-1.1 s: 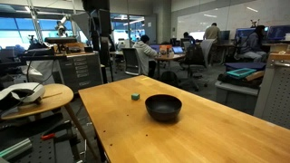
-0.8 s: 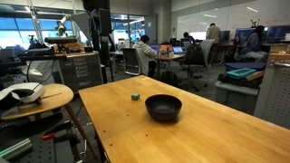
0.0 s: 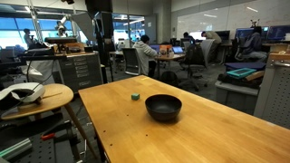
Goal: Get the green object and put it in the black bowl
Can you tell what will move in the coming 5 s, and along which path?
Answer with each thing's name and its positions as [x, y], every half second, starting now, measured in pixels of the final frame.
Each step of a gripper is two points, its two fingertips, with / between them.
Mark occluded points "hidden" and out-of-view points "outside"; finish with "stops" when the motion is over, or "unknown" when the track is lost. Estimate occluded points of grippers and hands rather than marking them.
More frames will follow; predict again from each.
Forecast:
green cube: [135, 96] [135, 96] [135, 96] [135, 96] [135, 96] [135, 96] [135, 96] [136, 96] [136, 95] [140, 90] [148, 86]
gripper: [108, 52]/[102, 51] [114, 62]/[111, 59] [116, 76]/[116, 71] [124, 83]/[124, 77] [129, 87]/[129, 80] [136, 93]/[138, 87] [136, 98]/[139, 91] [133, 100]/[136, 95] [135, 99]/[136, 96] [139, 93]/[140, 90] [147, 88]/[148, 84]

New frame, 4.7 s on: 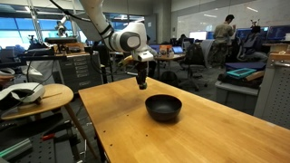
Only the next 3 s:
green cube: [143, 86] [152, 86] [157, 94] [160, 103] [161, 109] [161, 112] [161, 112]
gripper: [142, 89]/[144, 86] [151, 90]/[153, 86] [159, 97]/[160, 93] [159, 106]/[161, 101] [159, 103]/[162, 94] [156, 83]/[156, 76] [141, 72]/[138, 70]

